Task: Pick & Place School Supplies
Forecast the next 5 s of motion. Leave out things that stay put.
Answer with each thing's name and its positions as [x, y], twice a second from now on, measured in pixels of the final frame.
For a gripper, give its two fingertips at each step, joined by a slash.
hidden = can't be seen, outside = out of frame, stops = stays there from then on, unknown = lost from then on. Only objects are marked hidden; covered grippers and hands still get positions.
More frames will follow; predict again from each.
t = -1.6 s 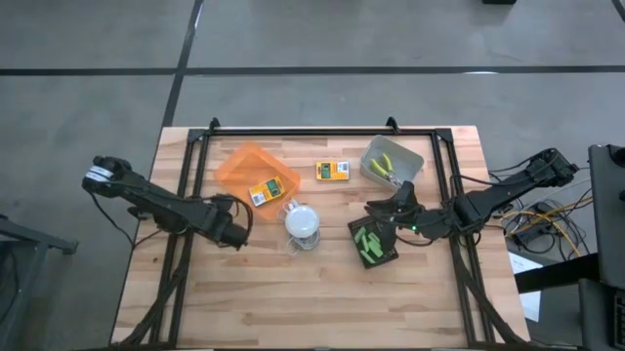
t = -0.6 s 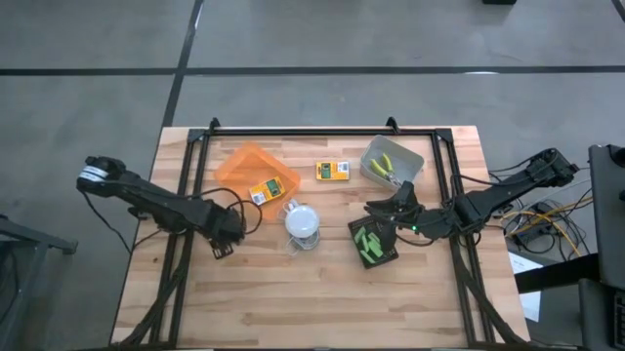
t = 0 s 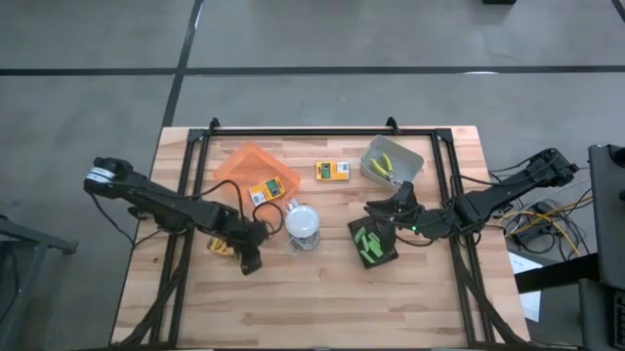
yellow crayon box: [225, 247] [225, 247] [232, 251] [248, 259] [254, 262] [267, 270] [275, 275] stops
robot's left gripper: [257, 252]/[260, 261] [232, 235]/[234, 245] [231, 242]/[233, 251] [248, 252]/[250, 260] [247, 250]/[250, 259] [263, 262]/[266, 271] [278, 274]/[280, 282] [274, 240]/[279, 247] [267, 250]/[273, 254] [264, 290]/[270, 293] [261, 293]/[268, 298]
robot's right gripper: [364, 208]/[366, 204] [364, 208]/[366, 205] [364, 208]/[366, 205] [364, 209]/[366, 206] [363, 212]/[365, 208] [363, 212]/[364, 209] [361, 223]/[362, 220] [345, 239]/[345, 235] [310, 263]/[311, 259] [297, 270]/[298, 266] [293, 268]/[293, 264]

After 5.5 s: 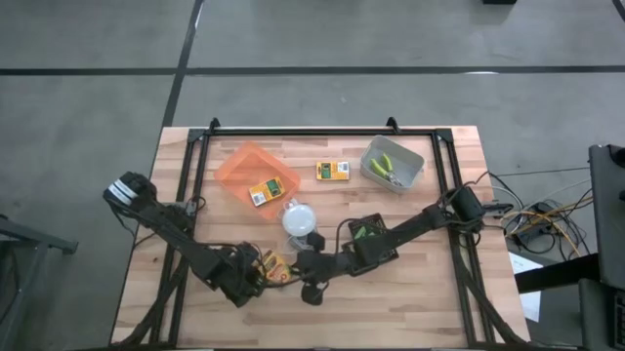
yellow crayon box: [273, 268] [276, 265] [277, 267] [280, 274] [284, 282] [285, 283] [288, 283] [291, 283] [295, 281] stops
robot's left gripper: [252, 266]/[259, 272] [261, 258]/[268, 263] [264, 261]/[271, 268] [273, 285]/[276, 294] [270, 287]/[276, 293] [265, 291]/[273, 290] [265, 293]/[273, 291] [267, 286]/[275, 284] [281, 271]/[289, 272] [284, 276]/[292, 275] [285, 277]/[292, 275]
robot's right gripper: [290, 273]/[291, 268] [288, 276]/[289, 272] [288, 276]/[289, 272] [289, 278]/[289, 274] [298, 286]/[298, 281] [306, 283]/[306, 279] [304, 279]/[304, 275] [303, 279]/[303, 275] [303, 279]/[303, 275] [315, 277]/[315, 273] [314, 277]/[314, 273]

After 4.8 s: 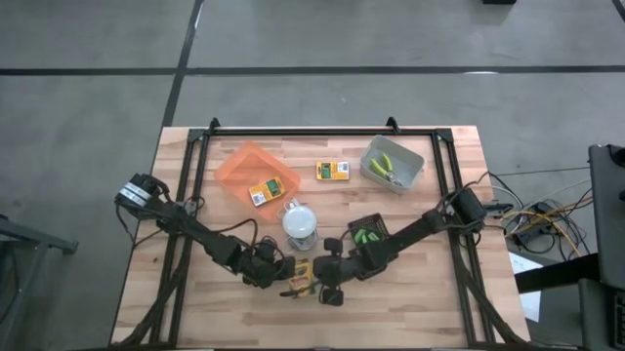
robot's right gripper: [314, 276]/[315, 272] [310, 282]/[310, 278] [308, 283]/[308, 279] [308, 283]/[308, 279] [307, 280]/[307, 276] [304, 281]/[305, 277] [305, 283]/[305, 279] [305, 287]/[305, 283] [300, 284]/[301, 280] [303, 283]/[303, 279] [303, 289]/[303, 285]

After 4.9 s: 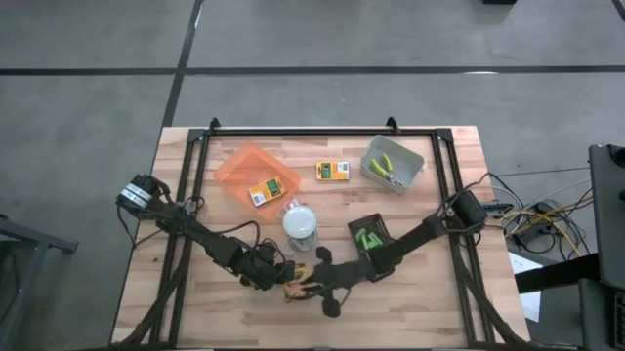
robot's right gripper: [299, 288]/[299, 284] [308, 289]/[307, 285] [304, 287]/[303, 283] [306, 284]/[306, 281] [306, 284]/[306, 280] [308, 284]/[308, 280] [308, 283]/[308, 279] [308, 282]/[308, 278] [312, 281]/[313, 277] [310, 277]/[311, 273] [305, 280]/[305, 276]

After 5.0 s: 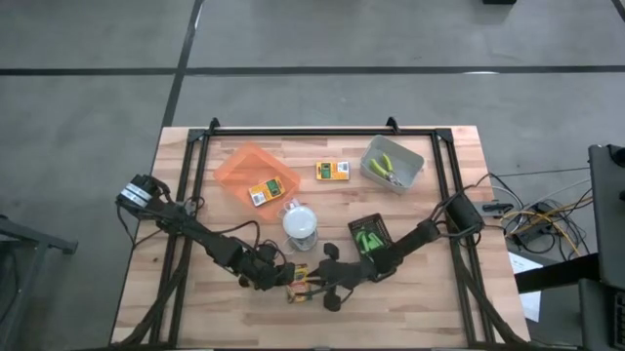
robot's left gripper: [281, 283]/[289, 282] [281, 282]/[289, 282] [281, 282]/[289, 281] [281, 282]/[289, 281] [281, 282]/[289, 281] [282, 283]/[290, 282] [283, 283]/[291, 282] [284, 278]/[292, 277] [287, 276]/[295, 276] stops

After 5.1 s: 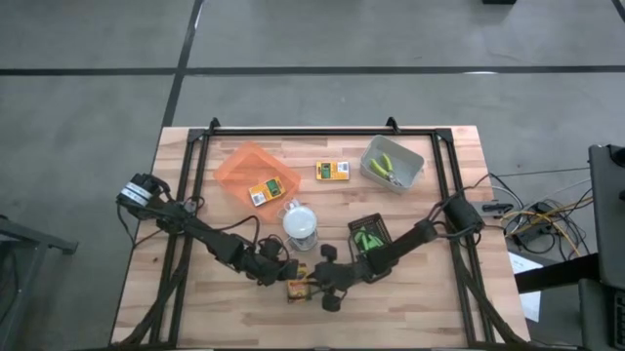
yellow crayon box: [298, 283] [298, 283] [306, 278] [313, 273] [305, 238] [269, 193] [256, 181] [254, 177] [253, 174] stops
robot's left gripper: [291, 274]/[293, 275] [291, 275]/[293, 275] [294, 276]/[296, 276] [307, 277]/[309, 277] [302, 231]/[303, 232] [260, 183]/[262, 183] [247, 170]/[249, 170] [248, 158]/[251, 159] [253, 164]/[255, 164] stops
robot's right gripper: [306, 283]/[306, 279] [312, 271]/[312, 267] [339, 238]/[340, 234] [350, 228]/[351, 224] [352, 220]/[353, 216] [353, 215]/[355, 211] [353, 209]/[355, 205] [352, 201]/[354, 198] stops

